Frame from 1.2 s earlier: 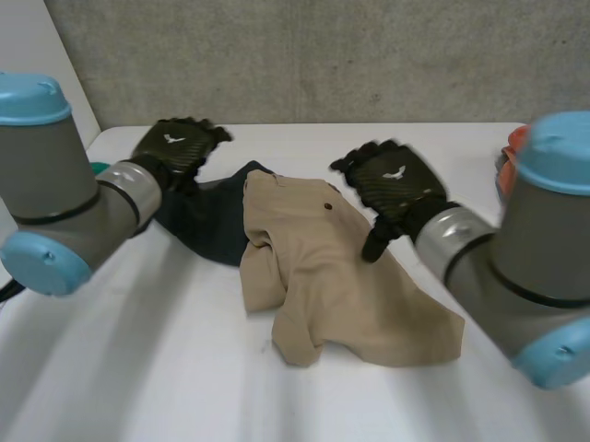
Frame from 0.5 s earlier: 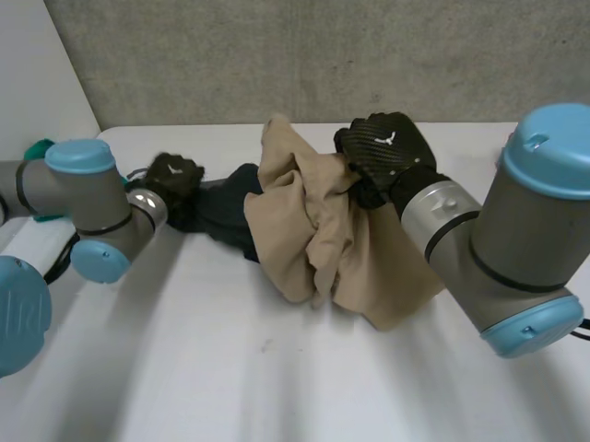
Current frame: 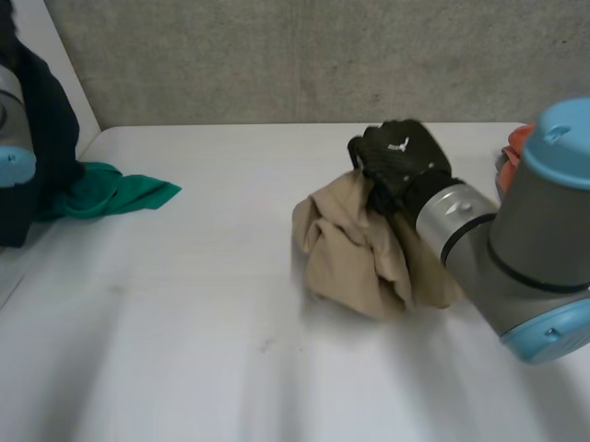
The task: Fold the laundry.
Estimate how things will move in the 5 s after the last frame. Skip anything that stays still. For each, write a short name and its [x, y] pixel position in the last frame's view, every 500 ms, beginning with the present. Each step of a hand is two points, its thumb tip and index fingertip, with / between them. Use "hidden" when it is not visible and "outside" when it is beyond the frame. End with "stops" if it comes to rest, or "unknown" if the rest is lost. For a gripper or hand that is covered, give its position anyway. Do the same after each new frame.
khaki shorts: [376, 247] [364, 262] [352, 276] [338, 262] [315, 180] [302, 264] [301, 260] [307, 242] [302, 201] [295, 224] [292, 264]
black shorts: [28, 147] [55, 162] [82, 176] [103, 188] stops
left gloved robot hand: [14, 55]/[13, 32] [112, 137]/[121, 100] [210, 220]/[229, 167] [282, 249]/[306, 193] [247, 130]/[265, 96] [221, 244]/[247, 168] [242, 274]/[259, 223] [240, 242]/[252, 206] outside outside [212, 268]/[227, 213]
right gloved robot hand: [373, 196]/[357, 165] [371, 211]/[354, 187] [368, 226]/[352, 208] [369, 224]/[354, 206] [385, 188]/[369, 142] [391, 271]/[365, 198] [388, 269]/[370, 223] [397, 230]/[385, 199] [428, 83]/[415, 64] [438, 115]/[413, 77] [426, 250]/[397, 201]

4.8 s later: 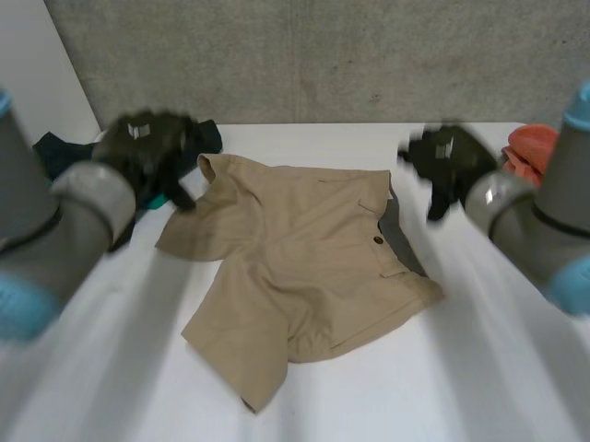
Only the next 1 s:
khaki shorts: [295, 264] [289, 263] [321, 289]
left gloved robot hand: [189, 206]/[202, 140] [247, 360]/[264, 321] [225, 373]/[242, 336]
right gloved robot hand: [433, 219]/[401, 155] [415, 297]/[392, 272] [468, 326]/[444, 303]

